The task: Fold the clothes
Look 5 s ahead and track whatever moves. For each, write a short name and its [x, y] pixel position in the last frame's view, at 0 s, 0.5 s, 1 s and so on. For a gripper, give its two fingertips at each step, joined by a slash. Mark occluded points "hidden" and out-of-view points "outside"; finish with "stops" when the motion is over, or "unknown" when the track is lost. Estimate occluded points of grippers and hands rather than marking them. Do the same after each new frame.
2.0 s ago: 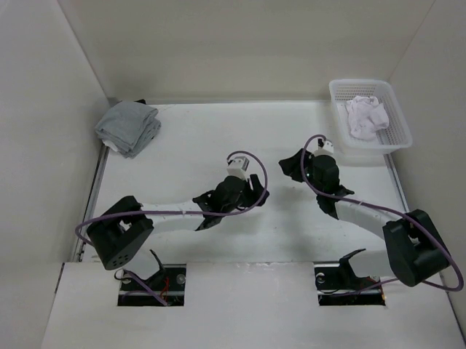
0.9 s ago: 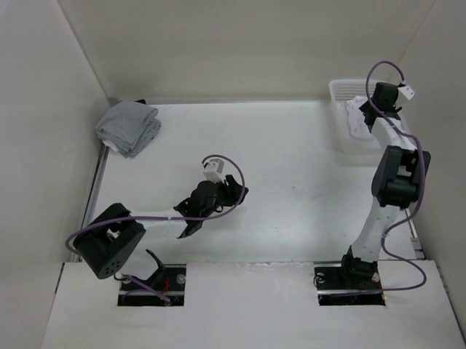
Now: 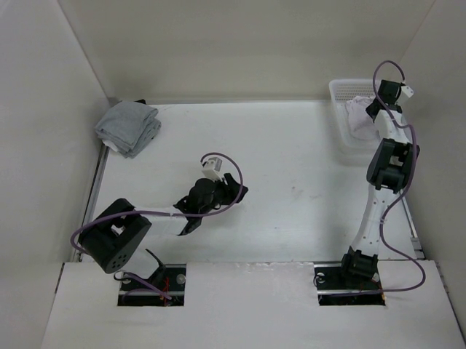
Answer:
white tank top: [366, 118] [346, 130] [283, 170] [271, 206] [271, 209] [271, 209] [271, 209] [270, 204] [246, 145] [201, 126] [194, 158]
robot's left gripper: [237, 188]/[247, 188] [236, 187]/[245, 187] [200, 167]/[208, 164] [185, 187]/[192, 182] [228, 202]/[237, 202] [223, 181]/[231, 178] [232, 173]/[235, 172] [232, 172]/[234, 171] [222, 123]/[223, 122] [176, 85]/[178, 84] [224, 187]/[228, 187]
robot's right gripper: [376, 114]/[376, 114] [375, 57]/[375, 57] [363, 13]/[363, 13] [259, 155]/[259, 155] [276, 140]/[277, 141] [257, 173]/[261, 174] [250, 156]/[259, 158] [258, 148]/[258, 148] [265, 97]/[265, 97] [280, 97]/[280, 97] [248, 189]/[254, 188]

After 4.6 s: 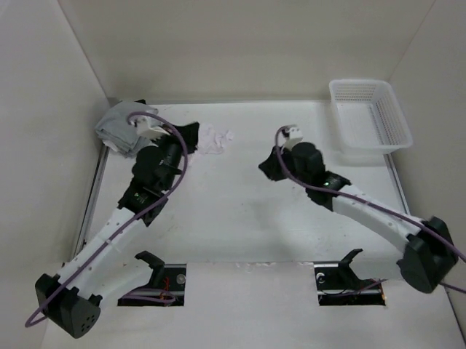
white tank top: [195, 147] [194, 161] [193, 173] [200, 176] [206, 179] [217, 180] [217, 180] [218, 179] [237, 172] [252, 180] [236, 158]
robot's left gripper: [196, 123]/[198, 122] [228, 203]/[235, 202] [177, 195]/[184, 189] [152, 211]/[158, 204] [145, 216]/[151, 208] [161, 218]/[169, 211] [200, 231]/[209, 228] [207, 232]/[210, 230] [192, 163]/[193, 162] [139, 120]/[140, 119] [173, 101]/[174, 100]
robot's right gripper: [259, 165]/[260, 165] [244, 187]/[252, 187] [233, 211]/[242, 210] [231, 217]/[237, 215] [234, 207]/[234, 207] [275, 188]/[275, 188] [274, 187]/[274, 187] [273, 186]/[273, 186] [282, 174]/[282, 174] [368, 160]/[368, 160] [286, 110]/[286, 110]

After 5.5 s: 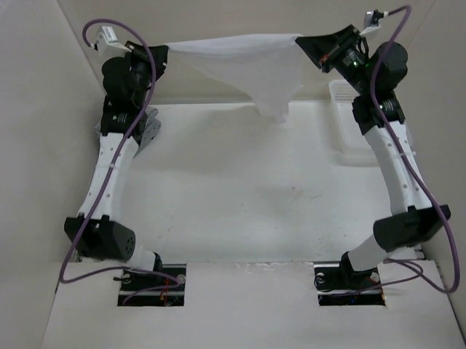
white tank top: [251, 65] [244, 146] [242, 188] [243, 173] [250, 153] [251, 150] [251, 150] [249, 152] [246, 154] [242, 164] [235, 195]
robot's left gripper: [165, 47]/[166, 46] [183, 176]/[184, 175] [181, 213]/[183, 212] [195, 157]/[197, 156] [214, 96]/[220, 91] [192, 164]/[198, 159] [198, 166]/[202, 162] [199, 165]/[201, 164] [198, 169]/[199, 167] [180, 145]/[181, 144] [170, 159]/[171, 158]
robot's right gripper: [298, 38]/[298, 38] [280, 197]/[280, 197] [276, 246]/[276, 246] [280, 168]/[280, 168] [295, 120]/[297, 123] [285, 146]/[285, 146] [284, 182]/[287, 185] [285, 184]/[289, 187] [284, 184]/[284, 184] [296, 162]/[296, 162] [295, 173]/[295, 173]

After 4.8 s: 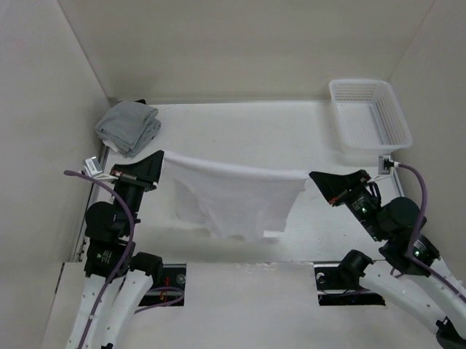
white tank top: [234, 195] [235, 194] [236, 192] [236, 189] [237, 193] [237, 194] [237, 194] [245, 192] [250, 191] stops
robot's left gripper: [161, 150]/[162, 150] [181, 158]/[182, 157] [186, 141]/[187, 139] [182, 175]/[183, 174] [181, 199]/[182, 197] [184, 198]/[187, 194] [201, 191]/[205, 188] [211, 189]/[215, 187] [204, 181]/[207, 179] [224, 193]/[227, 192] [234, 203]/[237, 201]
robot's right gripper: [311, 170]/[311, 170] [289, 165]/[289, 165] [287, 142]/[287, 142] [289, 180]/[289, 180] [289, 201]/[289, 201] [285, 202]/[292, 206] [286, 194]/[286, 194] [285, 169]/[285, 169] [227, 186]/[233, 186] [244, 174]/[244, 174] [233, 181]/[233, 181]

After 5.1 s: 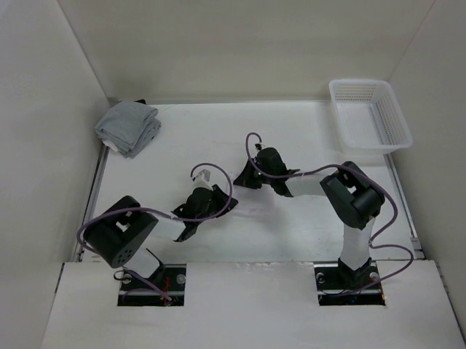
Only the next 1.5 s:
robot's left gripper: [234, 201]/[237, 200] [232, 201]/[236, 199] [199, 185]/[209, 181] [183, 191]/[193, 185]
robot's right gripper: [234, 182]/[234, 182] [231, 163]/[231, 163] [263, 145]/[269, 147] [312, 163]/[320, 170]

